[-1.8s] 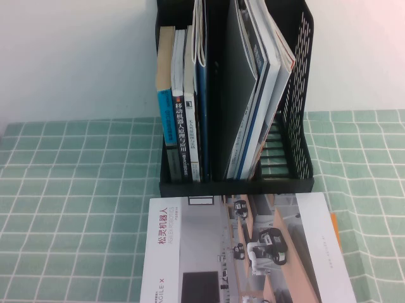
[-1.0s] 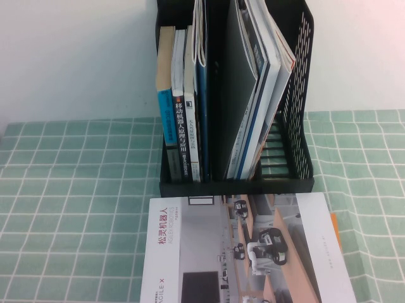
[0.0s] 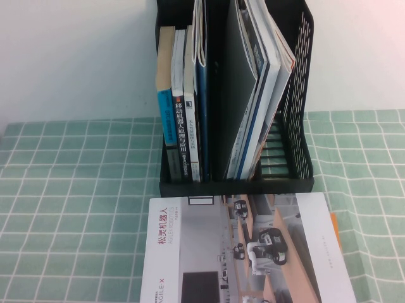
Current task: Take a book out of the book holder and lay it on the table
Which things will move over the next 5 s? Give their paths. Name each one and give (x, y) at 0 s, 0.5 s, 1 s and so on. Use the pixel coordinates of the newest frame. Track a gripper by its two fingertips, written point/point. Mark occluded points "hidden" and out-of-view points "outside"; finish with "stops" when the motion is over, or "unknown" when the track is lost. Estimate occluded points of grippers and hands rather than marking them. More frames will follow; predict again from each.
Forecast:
robot's left gripper: outside outside outside outside outside outside (60, 37)/(60, 37) (245, 125)/(245, 125) (239, 183)/(239, 183) (326, 136)/(326, 136) (298, 94)/(298, 94)

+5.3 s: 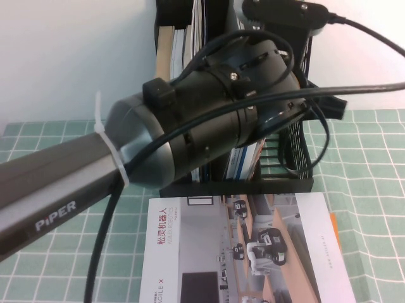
red and white brochure: (269, 98) (264, 97) (254, 95) (252, 95) (250, 95) (246, 94) (244, 94) (247, 94) (255, 78) (281, 41) (328, 23)
group of white and grey books: (252, 88) (244, 88) (231, 88) (229, 88) (228, 88) (223, 88) (220, 88) (221, 88) stops
robot's left gripper: (298, 97)/(298, 97) (291, 89)/(291, 89) (272, 94)/(272, 94) (271, 93)/(271, 93) (265, 89)/(265, 89) (264, 88)/(264, 88) (261, 86)/(261, 86) (261, 84)/(262, 84) (232, 2)/(275, 2) outside outside
robot's right gripper: outside outside outside (327, 168)/(327, 168) (281, 128)/(291, 119) (251, 111)/(268, 97) (238, 119)/(246, 110) (246, 116)/(247, 115) (248, 106)/(249, 106) outside outside

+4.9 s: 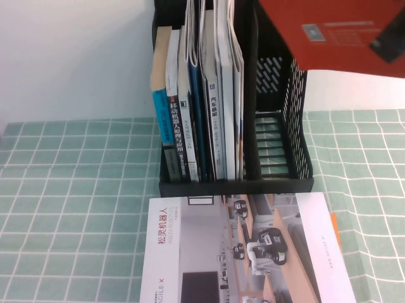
red and white brochure: (339, 9) (288, 77) (261, 134) (234, 191) (233, 221) (236, 237) (239, 249) (242, 258) stops
robot's left gripper: outside outside (2, 172)/(2, 172) (5, 175)/(5, 175) (26, 189)/(26, 189) (29, 190)/(29, 190) (30, 190)/(31, 190) (44, 205)/(44, 205) (49, 197)/(49, 197) (35, 200)/(36, 200) outside
robot's right gripper: outside (327, 54)/(328, 52) (252, 167)/(252, 165) (222, 195)/(222, 193) (206, 242)/(206, 241) (209, 265)/(209, 264) (221, 279)/(223, 264) outside (153, 160)/(153, 159) outside outside

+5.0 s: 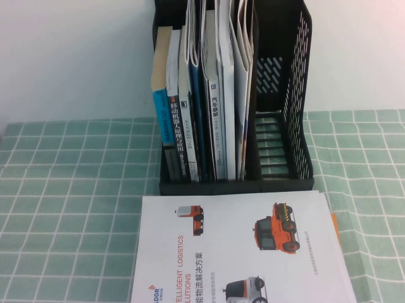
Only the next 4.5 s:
robot's left gripper: outside (39, 172)/(39, 172) (50, 179)/(51, 179) (57, 191)/(57, 191) outside outside outside stops

